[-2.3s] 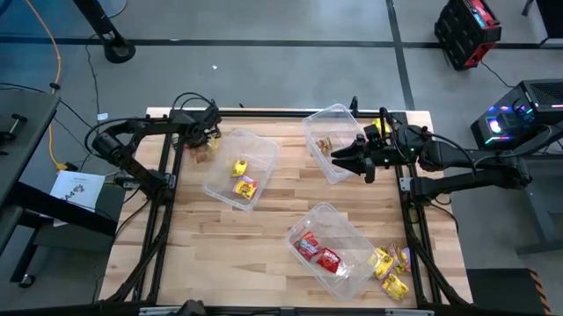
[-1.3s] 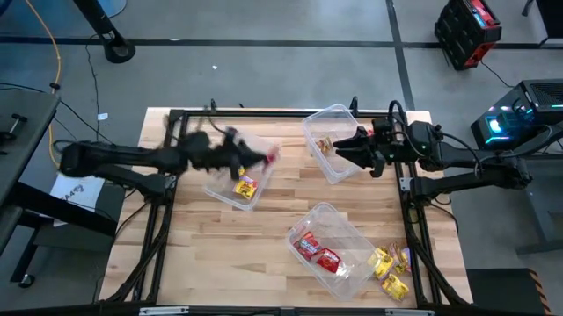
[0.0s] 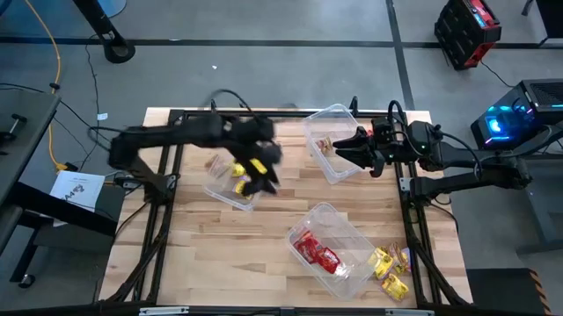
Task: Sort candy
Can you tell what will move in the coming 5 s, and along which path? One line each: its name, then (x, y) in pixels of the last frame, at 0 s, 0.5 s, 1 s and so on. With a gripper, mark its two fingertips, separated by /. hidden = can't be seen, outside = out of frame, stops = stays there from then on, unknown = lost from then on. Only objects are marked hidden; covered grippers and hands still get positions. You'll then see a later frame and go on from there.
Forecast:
brown candy packet: (213, 163) (213, 163) (213, 162) (214, 163) (215, 165) (215, 166) hidden (229, 113) (274, 122) hidden hidden
robot's left gripper: (278, 186)/(276, 194) (200, 127)/(209, 130) (195, 153)/(204, 153) (206, 163)/(213, 162) (214, 156)/(214, 156) (214, 163)/(218, 164) (216, 167)/(220, 168) (219, 136)/(219, 136) (264, 118)/(264, 118) (332, 123)/(333, 124) (323, 126)/(326, 133)
robot's right gripper: (337, 151)/(334, 145) (336, 151)/(334, 145) (336, 149)/(334, 143) (336, 149)/(333, 142) (335, 149)/(333, 143) (335, 149)/(333, 143) (335, 149)/(333, 143) (337, 146)/(335, 140) (336, 138)/(335, 132) (337, 127)/(337, 123) (340, 123)/(342, 120)

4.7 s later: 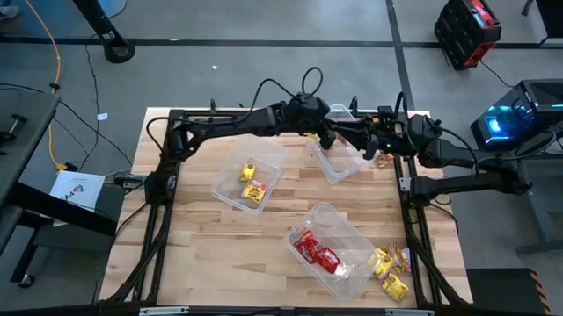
clear plastic container: (335, 143) (335, 143) (335, 143) (329, 147) (314, 155) (310, 159) (310, 159) (310, 152) (310, 140) (310, 130) (306, 129)
clear plastic container: (334, 251) (334, 251) (334, 251) (334, 251) (334, 251) (334, 251) (334, 250) (339, 238) (348, 217) (351, 201) (333, 200)
red candy packet: (311, 250) (311, 250) (311, 250) (311, 250) (311, 250) (311, 250) (312, 249) (322, 235) (337, 211) (347, 192) (332, 190)
brown candy packet: hidden hidden (333, 149) hidden (311, 167) (311, 167) (311, 166) (312, 161) (314, 151) (314, 143) (310, 142)
brown candy packet: hidden hidden (324, 145) (318, 147) (305, 154) (301, 156) (301, 156) (301, 151) (300, 142) (299, 135) (296, 133)
red candy packet: (307, 246) (307, 246) (307, 246) (307, 246) (307, 246) (307, 246) (308, 244) (318, 230) (334, 206) (345, 188) (333, 191)
red candy packet: (328, 260) (328, 260) (328, 260) (328, 260) (328, 260) (328, 260) (328, 260) (329, 249) (331, 230) (329, 215) (312, 213)
robot's left gripper: (335, 124)/(338, 127) (302, 124)/(304, 130) (242, 152)/(242, 152) (210, 175)/(210, 175) (215, 176)/(215, 176) (219, 171)/(219, 171) (220, 170)/(220, 170) (215, 144)/(215, 144) (208, 134)/(208, 135) (206, 131)/(206, 131) (212, 123)/(212, 123)
robot's right gripper: (337, 128)/(337, 123) (338, 138)/(343, 136) (333, 153)/(333, 153) (305, 162)/(305, 162) (287, 154)/(287, 154) (367, 212)/(367, 212) (387, 298)/(387, 298) (341, 267)/(341, 267) (334, 239)/(334, 239) (395, 233)/(395, 233) (359, 210)/(359, 210)

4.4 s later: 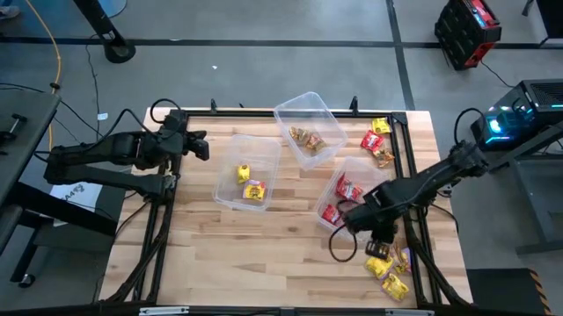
clear plastic container: (247, 173) (243, 173) (240, 173) stops
clear plastic container: (311, 130) (306, 129) (302, 129) stops
clear plastic container: (355, 201) (337, 200) (319, 199) (301, 197) stops
red candy packet: (350, 192) (335, 191) (320, 189) (305, 188) stops
brown candy packet: (315, 143) (311, 142) (307, 142) stops
yellow candy packet: (379, 265) (379, 265) (379, 265) (379, 265) (379, 265) (374, 257) (346, 191) (344, 191) (344, 192) (349, 187) (326, 157)
red candy packet: (347, 187) (336, 190) (324, 193) (312, 197) stops
red candy packet: (333, 215) (316, 213) (299, 211) (282, 209) stops
robot's left gripper: (206, 131)/(206, 131) (211, 124)/(211, 124) (213, 123)/(213, 123) (213, 122)/(213, 122) (214, 124)/(214, 124) (214, 123)/(214, 123) (215, 121)/(215, 121) (216, 122)/(216, 122) (216, 122)/(216, 122) (215, 122)/(215, 122) (206, 114)/(206, 114)
robot's right gripper: (387, 241)/(387, 241) (374, 213)/(374, 213) (366, 225)/(366, 225) (376, 252)/(379, 248) (375, 256)/(380, 249) (368, 244)/(368, 244) (358, 188)/(358, 188) (354, 177)/(358, 173) (345, 187)/(347, 178) (345, 191)/(346, 186) (346, 148)/(346, 148)

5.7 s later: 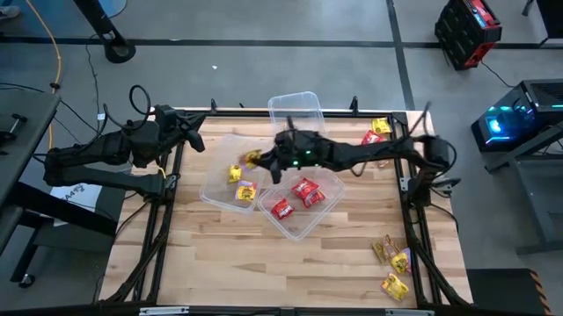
yellow candy packet: (252, 159) (244, 190) stops
yellow candy packet: (401, 262) (401, 262) (401, 262) (399, 265) (396, 271) (378, 243) (283, 176) (243, 180) (245, 188) stops
robot's right gripper: (253, 162)/(254, 160) (281, 183)/(284, 172) (357, 251)/(362, 239) (397, 275)/(405, 265) (394, 270)/(399, 263) (375, 255)/(375, 254) (274, 165)/(274, 164) (248, 168)/(250, 160) (330, 239)/(330, 228) (384, 298)/(386, 286) (390, 288)/(394, 279)

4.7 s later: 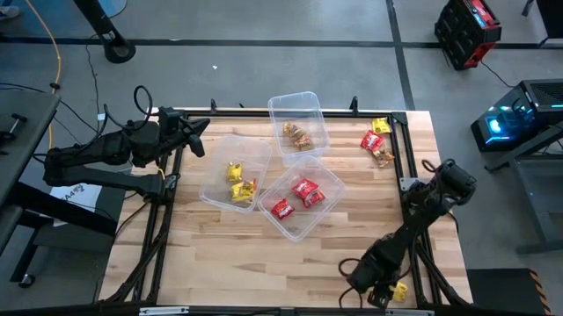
yellow candy packet: (394, 289) (388, 278) (345, 226) (276, 168) (253, 170) stops
brown candy packet: hidden hidden hidden (385, 248) (385, 248) (385, 248) (374, 229) (345, 180) (317, 131) (292, 140) (292, 140)
robot's right gripper: (390, 298)/(395, 288) (390, 282)/(390, 281) (349, 216)/(349, 216) (263, 146)/(264, 145) (265, 158)/(267, 149) (355, 235)/(359, 225) (378, 248)/(386, 242) (368, 221)/(369, 220) (323, 127)/(327, 124) (334, 131)/(344, 125) (373, 158)/(384, 155)

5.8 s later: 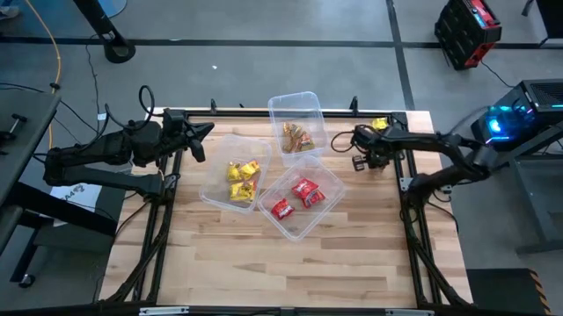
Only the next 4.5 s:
brown candy packet: (383, 157) (341, 113) (320, 117) (304, 134) (297, 140) stops
red candy packet: hidden (372, 141) (372, 141) (372, 141) (371, 141) (361, 121) (338, 139) (311, 187) (299, 211) (299, 211)
robot's right gripper: (374, 164)/(375, 164) (340, 108)/(341, 108) (304, 121)/(311, 118) (355, 116)/(366, 114) (370, 141)/(379, 146) (362, 141)/(363, 141) (333, 138)/(333, 138) (316, 188)/(317, 186) (355, 109)/(365, 106) (375, 105)/(383, 107)

